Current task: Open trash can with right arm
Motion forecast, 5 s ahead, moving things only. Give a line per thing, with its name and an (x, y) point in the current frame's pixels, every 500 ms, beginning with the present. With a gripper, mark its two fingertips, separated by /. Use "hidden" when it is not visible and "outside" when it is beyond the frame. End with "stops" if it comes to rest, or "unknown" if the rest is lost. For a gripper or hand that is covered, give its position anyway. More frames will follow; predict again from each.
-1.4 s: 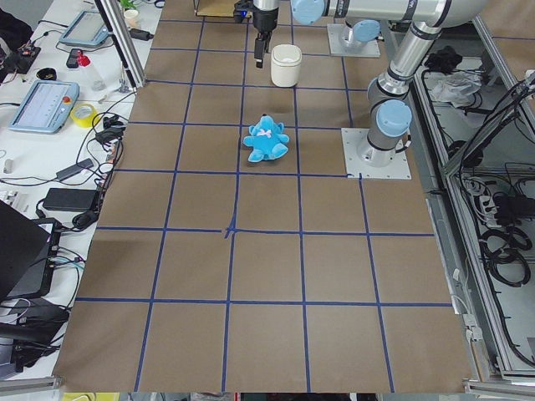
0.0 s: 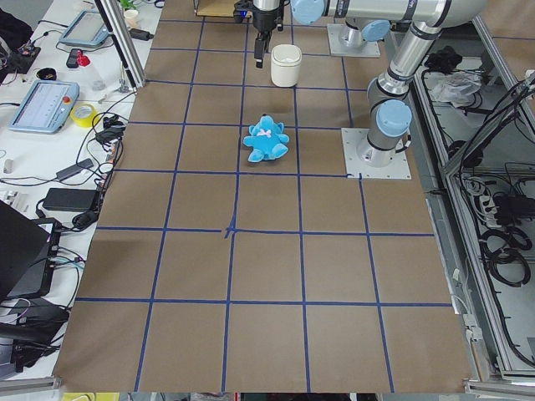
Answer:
right gripper: (280, 32)/(280, 30) (284, 40)/(284, 38) (286, 43)/(286, 42) (288, 46)/(288, 45) (288, 48)/(288, 46) (282, 37)/(282, 35) (275, 26)/(275, 25) outside outside outside outside

